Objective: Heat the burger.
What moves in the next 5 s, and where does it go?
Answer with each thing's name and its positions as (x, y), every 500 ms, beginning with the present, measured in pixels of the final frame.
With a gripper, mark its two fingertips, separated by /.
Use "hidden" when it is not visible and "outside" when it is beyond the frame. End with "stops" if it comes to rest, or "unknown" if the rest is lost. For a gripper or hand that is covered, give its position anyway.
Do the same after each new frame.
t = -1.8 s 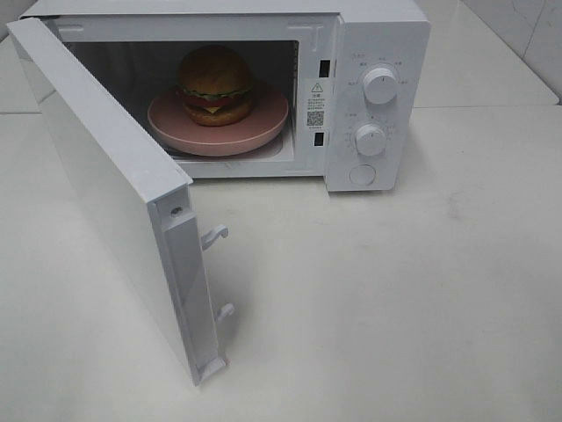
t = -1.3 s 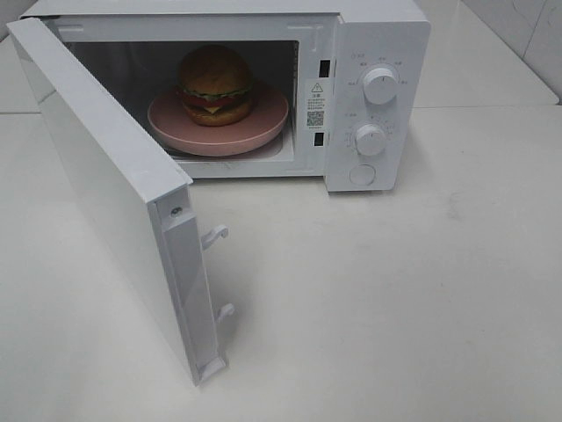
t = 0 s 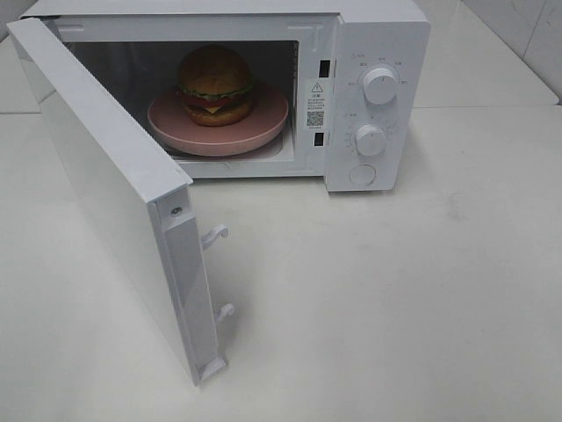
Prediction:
white microwave door: (112, 191) (112, 191) (112, 191) (112, 191) (112, 191) (112, 191) (112, 191) (112, 191) (112, 191) (135, 178) (175, 148)
left gripper: outside outside outside outside outside outside outside outside (14, 159)/(36, 207) (97, 156)/(108, 197) (168, 138)/(181, 177)

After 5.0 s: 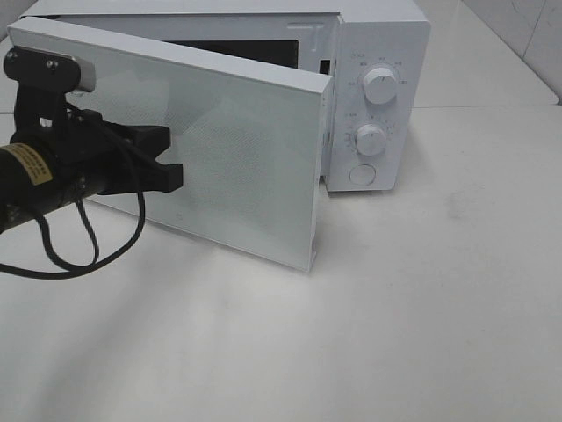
white microwave door: (175, 148) (184, 128) (190, 114) stops
left gripper: (168, 138)/(181, 177) (208, 107)/(225, 140) (247, 88)/(268, 119) (273, 89)/(294, 119) (243, 106)/(263, 134) (198, 177)/(208, 210) (162, 234)/(164, 271) outside outside outside outside

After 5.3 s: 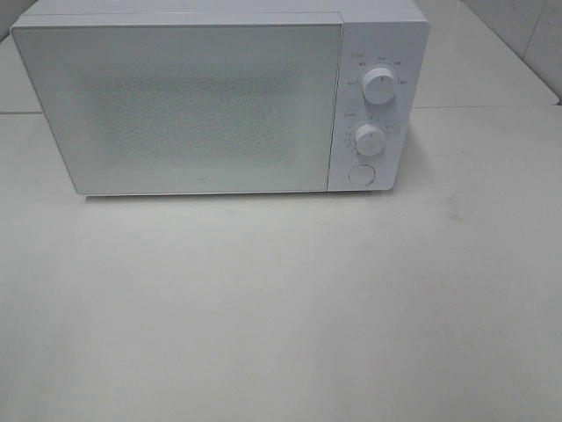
right gripper: outside outside outside outside outside outside outside outside (507, 123)/(542, 108) (487, 144)/(529, 147) (438, 163)/(488, 171)

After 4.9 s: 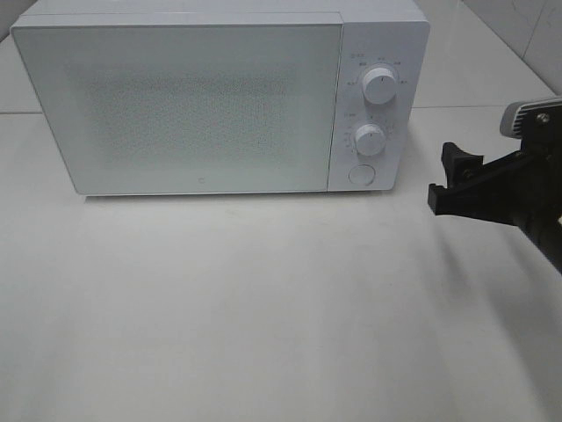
right gripper: (449, 152)/(497, 162) (398, 175)/(452, 181) (365, 154)/(417, 158) (351, 134)/(398, 137) (348, 125)/(394, 127) (343, 134)/(393, 136) (342, 135)/(393, 137) (352, 137)/(386, 139) (355, 136)/(385, 140) (359, 130)/(381, 148) (369, 127)/(371, 153)

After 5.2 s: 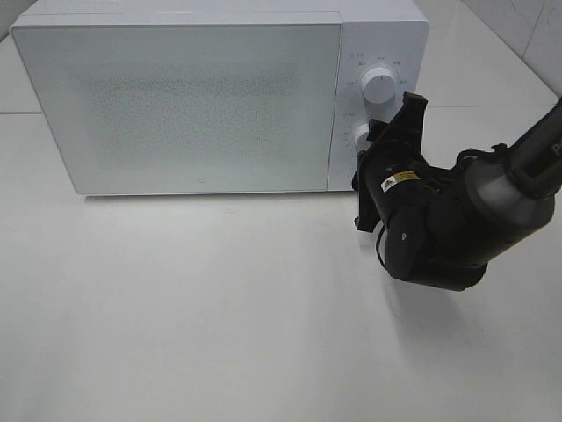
right gripper: (373, 127)/(366, 154) (373, 127)/(367, 154) (372, 127)/(367, 154) (368, 111)/(361, 167) (372, 127)/(376, 185) (345, 162)/(375, 200) (342, 213)/(366, 226) (358, 249)/(391, 253) (435, 255)/(478, 263) (518, 281)/(549, 303) outside

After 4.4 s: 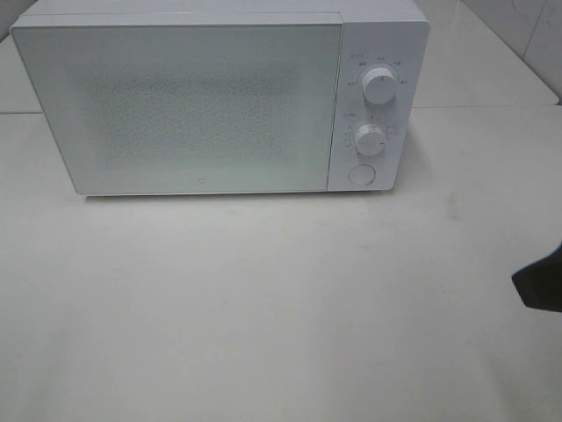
right gripper: (518, 281)/(549, 303) outside outside outside outside outside outside (453, 142)/(479, 132) (423, 152)/(448, 148) (385, 166)/(410, 167) (364, 173)/(386, 181)

